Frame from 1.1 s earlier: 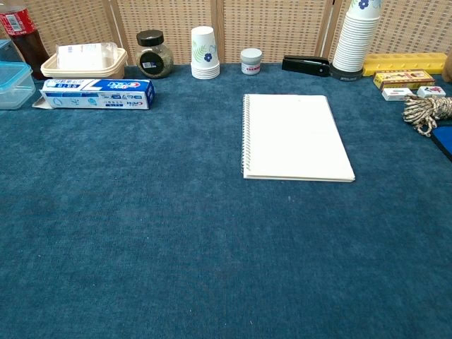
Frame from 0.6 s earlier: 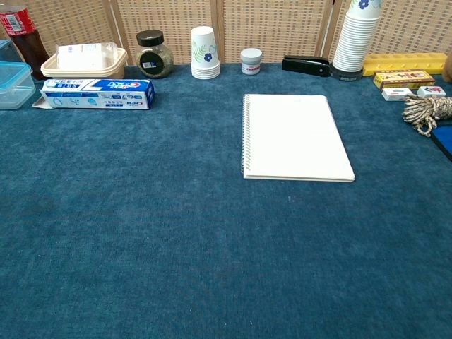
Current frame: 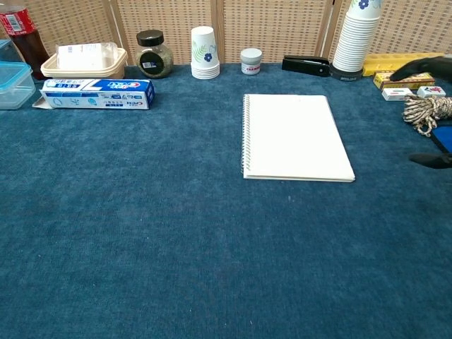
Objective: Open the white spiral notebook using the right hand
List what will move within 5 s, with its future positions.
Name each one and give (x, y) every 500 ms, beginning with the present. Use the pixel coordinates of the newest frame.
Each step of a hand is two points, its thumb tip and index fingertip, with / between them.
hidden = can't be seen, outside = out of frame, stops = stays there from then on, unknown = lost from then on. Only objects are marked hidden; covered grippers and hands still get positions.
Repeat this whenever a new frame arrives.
white spiral notebook: (294, 138) (294, 138) (294, 138) (294, 138) (294, 138) (294, 132) (290, 121) (284, 119) (274, 129) (247, 134) (247, 134)
right robot hand: (410, 157)/(391, 78) (346, 173)/(325, 105) (329, 177)/(309, 113) (334, 183)/(312, 118) (340, 180)/(318, 116) (340, 160)/(322, 96) (316, 131)/(308, 61) (275, 122)/(269, 45) (232, 111)/(224, 27) (219, 114)/(206, 18) (305, 146)/(286, 59)

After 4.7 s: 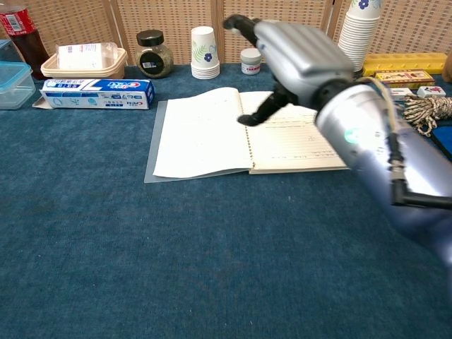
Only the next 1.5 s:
right robot hand: (238, 119)/(224, 25) (350, 164)/(327, 82) outside outside

